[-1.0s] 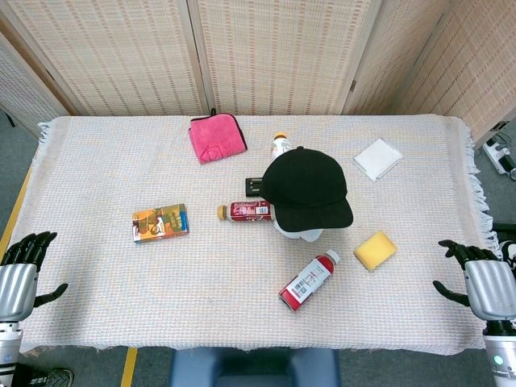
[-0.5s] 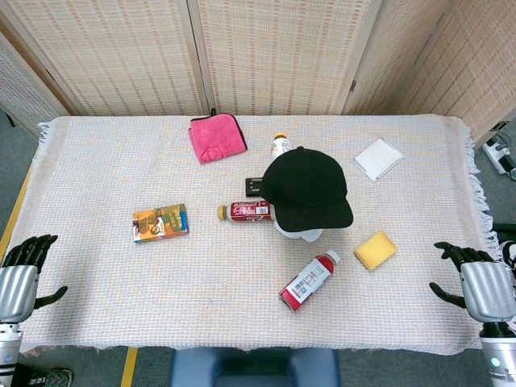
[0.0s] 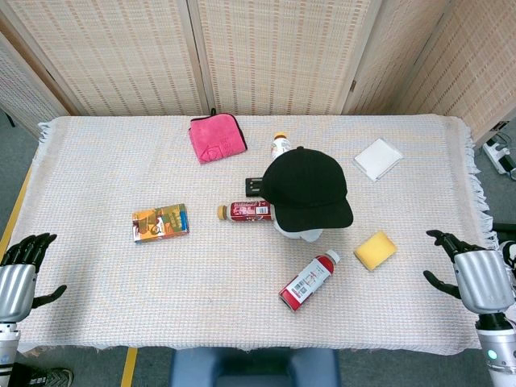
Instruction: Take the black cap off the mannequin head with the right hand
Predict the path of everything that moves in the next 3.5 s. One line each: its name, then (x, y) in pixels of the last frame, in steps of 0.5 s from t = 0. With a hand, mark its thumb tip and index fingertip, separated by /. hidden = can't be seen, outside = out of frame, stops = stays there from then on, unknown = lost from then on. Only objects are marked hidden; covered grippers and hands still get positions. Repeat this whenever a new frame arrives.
black cap: (306, 189) (306, 189) (306, 189) (306, 181) (319, 155) (359, 145) (379, 173) (370, 193)
left hand: (66, 286)/(56, 235) (64, 286)/(54, 235) (60, 288)/(50, 237) (59, 290)/(49, 238) (63, 292)/(55, 238) (70, 292)/(63, 238) (75, 291)/(69, 237) (77, 289)/(72, 235)
right hand: (424, 272)/(427, 232) (370, 249)/(367, 210) (332, 231)/(327, 200) (320, 215)/(316, 191) (332, 189)/(332, 167) (366, 175)/(370, 155) (385, 198)/(388, 179) (377, 218)/(379, 198)

